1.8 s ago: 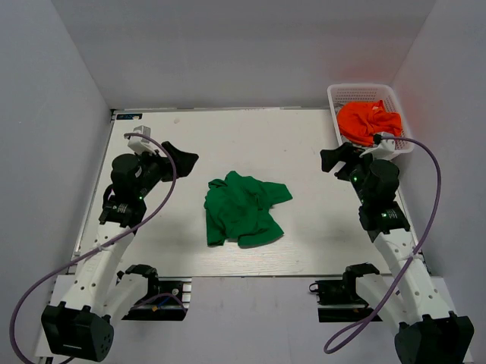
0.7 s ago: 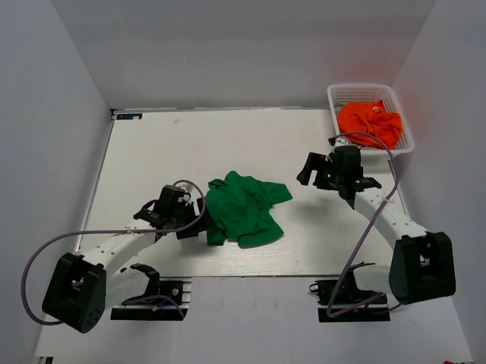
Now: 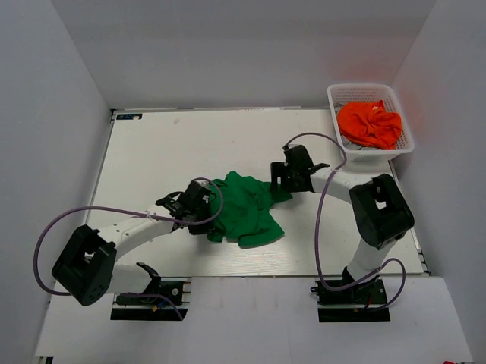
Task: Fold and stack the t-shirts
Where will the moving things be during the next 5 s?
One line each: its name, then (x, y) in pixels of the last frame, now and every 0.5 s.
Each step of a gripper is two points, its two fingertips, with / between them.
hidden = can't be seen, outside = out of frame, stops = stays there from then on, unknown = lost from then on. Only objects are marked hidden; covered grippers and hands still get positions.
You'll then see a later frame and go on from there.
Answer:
green t-shirt: (242, 209) (243, 205) (252, 132) (261, 145) (249, 160) (245, 181) (244, 189) (244, 189) (244, 189) (243, 187) (250, 168)
robot's left gripper: (212, 232)/(212, 232) (199, 201)/(199, 201) (175, 134)/(175, 134) (107, 131)/(107, 131) (159, 150)/(159, 150) (169, 177)/(175, 174) (171, 177)/(194, 169) (229, 178)/(251, 179) (242, 194)/(260, 196) (245, 196)/(245, 196) (218, 149)/(218, 149)
robot's right gripper: (272, 189)/(290, 189) (285, 181)/(285, 181) (328, 101)/(328, 101) (403, 91)/(403, 91) (341, 126)/(341, 126) (304, 170)/(304, 170) (303, 170)/(303, 170) (300, 172)/(311, 174) (298, 172)/(317, 177) (299, 175)/(301, 175) (320, 149)/(320, 149)

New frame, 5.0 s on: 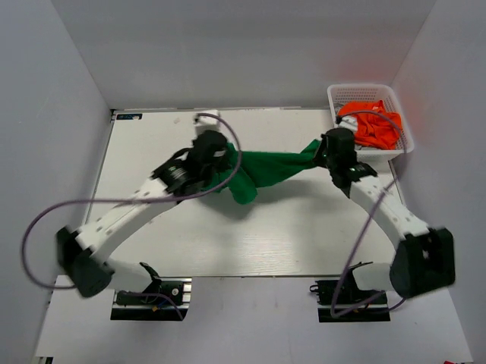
green t-shirt: (250, 168) (254, 148) (254, 153) (254, 148) (253, 168) (240, 189) (236, 190) (236, 190) (236, 190) (237, 189) (243, 177)
robot's left gripper: (223, 154)/(223, 154) (192, 132)/(192, 132) (190, 131)/(190, 131) (191, 127)/(191, 127) (186, 136)/(186, 136) (200, 155)/(213, 153) (178, 164)/(201, 157) (172, 252)/(194, 240) (193, 245)/(193, 245) (193, 241)/(193, 241) (195, 206)/(195, 206)
robot's right gripper: (316, 152)/(316, 152) (356, 111)/(356, 111) (360, 115)/(360, 115) (349, 120)/(349, 120) (353, 125)/(353, 125) (308, 156)/(317, 158) (303, 154)/(325, 160) (296, 190)/(316, 197) (293, 208)/(313, 216) (286, 214)/(295, 217) (292, 206)/(292, 206)

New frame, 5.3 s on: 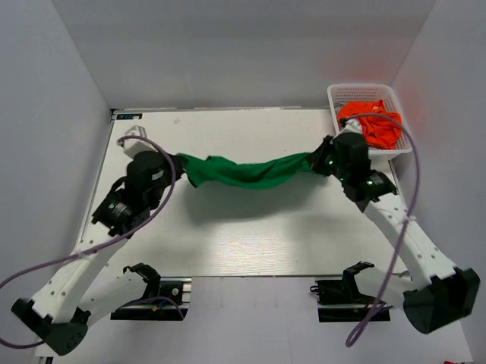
green t-shirt: (246, 171) (240, 152) (251, 138) (240, 179) (248, 216) (248, 215) (248, 215) (248, 210) stops
robot's left gripper: (181, 158)/(181, 158) (120, 102)/(120, 102) (63, 85)/(63, 85) (59, 69)/(59, 69) (194, 129)/(194, 128) (175, 140)/(197, 134) (184, 197)/(206, 190) (192, 180)/(213, 173) (175, 172)/(196, 161) (178, 175)/(196, 162) (184, 171)/(201, 158)
robot's right gripper: (307, 157)/(307, 157) (369, 101)/(369, 101) (432, 97)/(432, 97) (415, 112)/(415, 112) (312, 142)/(312, 142) (291, 144)/(313, 148) (294, 189)/(315, 195) (294, 188)/(315, 196) (301, 186)/(322, 193) (303, 184)/(323, 191) (306, 184)/(326, 190)

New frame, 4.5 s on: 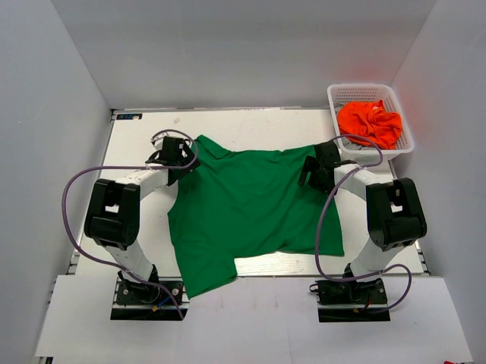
green t-shirt: (248, 208) (248, 207) (248, 206) (248, 206) (248, 206) (248, 205) (242, 204) (240, 202) (238, 196) (232, 174) (232, 175)
robot's left gripper: (177, 177)/(196, 164) (184, 172)/(201, 159) (168, 181)/(182, 164) (159, 187)/(176, 172) (162, 186)/(183, 177) (160, 186)/(180, 176) (149, 187)/(166, 175) (162, 170)/(182, 158) (189, 162)/(208, 153) (180, 147)/(198, 138) (185, 200)/(207, 190)
robot's right gripper: (302, 184)/(323, 191) (305, 184)/(326, 190) (306, 184)/(326, 190) (305, 182)/(325, 188) (303, 181)/(323, 187) (303, 181)/(324, 186) (302, 181)/(323, 185) (296, 165)/(316, 169) (295, 161)/(315, 165) (293, 146)/(314, 148) (305, 198)/(325, 205)

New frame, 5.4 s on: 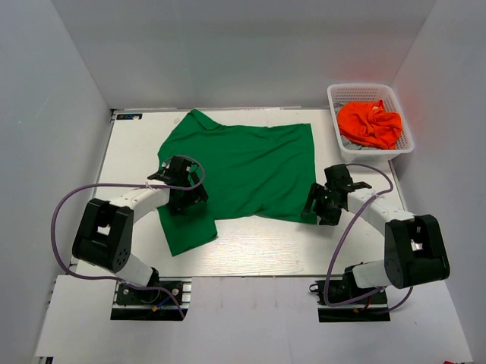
green t-shirt: (232, 175) (232, 175) (233, 176) (232, 178) (232, 178) (232, 178) (232, 177) (232, 177) (233, 172) (235, 164) (235, 159)
robot's left gripper: (184, 211)/(205, 201) (183, 211)/(204, 200) (183, 211)/(204, 200) (174, 216)/(196, 203) (165, 267)/(185, 251) (177, 253)/(184, 246) (176, 245)/(176, 245) (172, 242)/(172, 242) (176, 206)/(176, 206) (180, 170)/(180, 170) (179, 151)/(182, 149)
robot's right gripper: (302, 215)/(319, 222) (313, 219)/(313, 219) (326, 210)/(326, 210) (313, 205)/(335, 213) (310, 202)/(332, 210) (309, 207)/(330, 214) (309, 219)/(325, 226) (317, 222)/(317, 222) (316, 204)/(316, 204) (314, 178)/(314, 178) (314, 163)/(315, 164)

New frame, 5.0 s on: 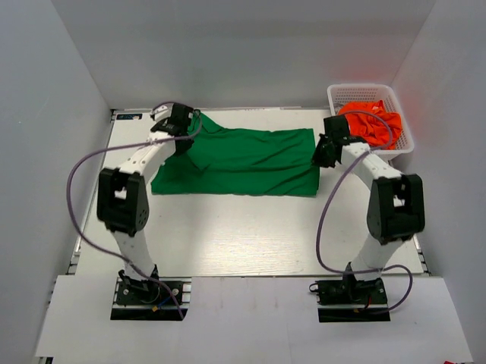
green t-shirt: (235, 159) (235, 159) (235, 160) (230, 187) stops
robot's left gripper: (179, 151)/(182, 149) (167, 163)/(186, 152) (167, 191)/(186, 179) (160, 227)/(180, 212) (183, 213)/(202, 200) (190, 191)/(209, 179) (192, 166)/(212, 158) (170, 141)/(189, 132) (178, 143)/(189, 138) (180, 140)/(190, 136) (185, 138)/(189, 137)
robot's right gripper: (314, 163)/(315, 164) (294, 165)/(313, 171) (287, 182)/(305, 187) (292, 208)/(310, 213) (290, 208)/(309, 213) (289, 207)/(307, 211) (290, 191)/(309, 195) (290, 149)/(310, 153) (290, 145)/(310, 149) stops

